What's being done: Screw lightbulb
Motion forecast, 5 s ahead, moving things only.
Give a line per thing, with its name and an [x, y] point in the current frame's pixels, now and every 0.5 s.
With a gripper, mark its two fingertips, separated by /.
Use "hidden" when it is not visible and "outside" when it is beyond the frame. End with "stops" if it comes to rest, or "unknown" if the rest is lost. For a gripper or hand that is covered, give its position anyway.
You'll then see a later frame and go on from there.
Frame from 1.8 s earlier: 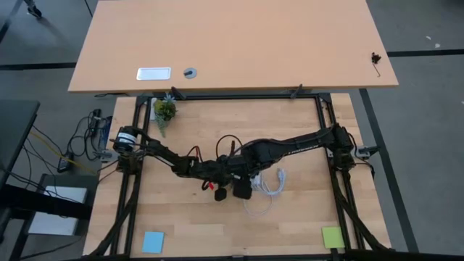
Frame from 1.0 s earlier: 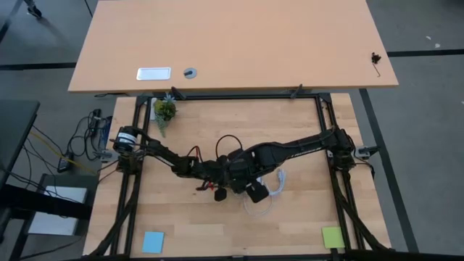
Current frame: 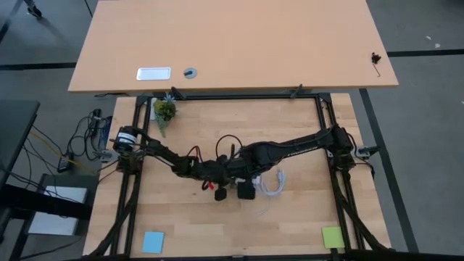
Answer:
white light bulb: [241, 180] [242, 181] [242, 181] [242, 181] hidden [241, 180] [239, 178] [238, 175] [238, 170] [239, 164] [239, 164]
round lamp socket base: [240, 188] [240, 188] [240, 188] [240, 188] [239, 188] [239, 188] [238, 186] [238, 183] [237, 180] [237, 174] [237, 174]
robot's left gripper: [237, 181]/[237, 181] [237, 181]/[237, 181] [237, 181]/[237, 181] [237, 180]/[237, 180] [237, 180]/[237, 180] [233, 178]/[233, 179] [229, 183]/[229, 183] [230, 185]/[230, 185] [231, 176]/[231, 176] [231, 169]/[231, 169] [232, 169]/[232, 169]
robot's right gripper: [241, 185]/[242, 171] [242, 187]/[240, 170] [243, 187]/[235, 172] [243, 187]/[238, 173] [241, 189]/[243, 175] [246, 188]/[245, 172] [254, 181]/[253, 172] [253, 176]/[253, 175] [251, 174]/[251, 173] [244, 164]/[244, 159] [244, 166]/[243, 151]

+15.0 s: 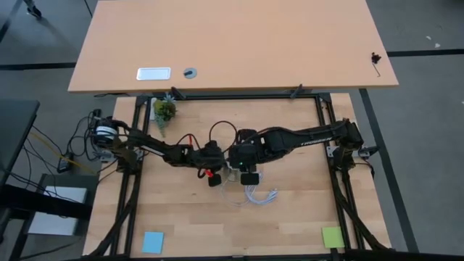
robot's left gripper: [228, 165]/[228, 165] [223, 160]/[223, 160] [216, 157]/[216, 157] [218, 167]/[218, 167] [211, 168]/[211, 168] [210, 167]/[210, 167] [210, 167]/[210, 167] [210, 168]/[210, 168] [217, 171]/[217, 172] [224, 169]/[224, 169] [227, 167]/[227, 167]
robot's right gripper: [239, 164]/[239, 155] [242, 156]/[242, 155] [248, 155]/[248, 155] [256, 158]/[256, 158] [259, 159]/[259, 159] [259, 159]/[259, 158] [259, 159]/[259, 158] [258, 157]/[258, 156] [255, 153]/[256, 152] [246, 156]/[248, 149] [235, 162]/[239, 148]

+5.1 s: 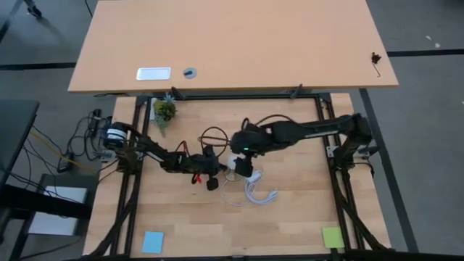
white power cord with switch: [252, 190] [252, 190] [253, 190] [254, 190] [254, 190] [257, 189] [266, 186] stops
robot's right gripper: [234, 162]/[238, 147] [229, 164]/[233, 150] [230, 164]/[233, 152] [232, 164]/[229, 153] [230, 161]/[236, 148] [230, 163]/[235, 151] [235, 166]/[230, 152] [231, 160]/[233, 144] [228, 157]/[235, 144] stops

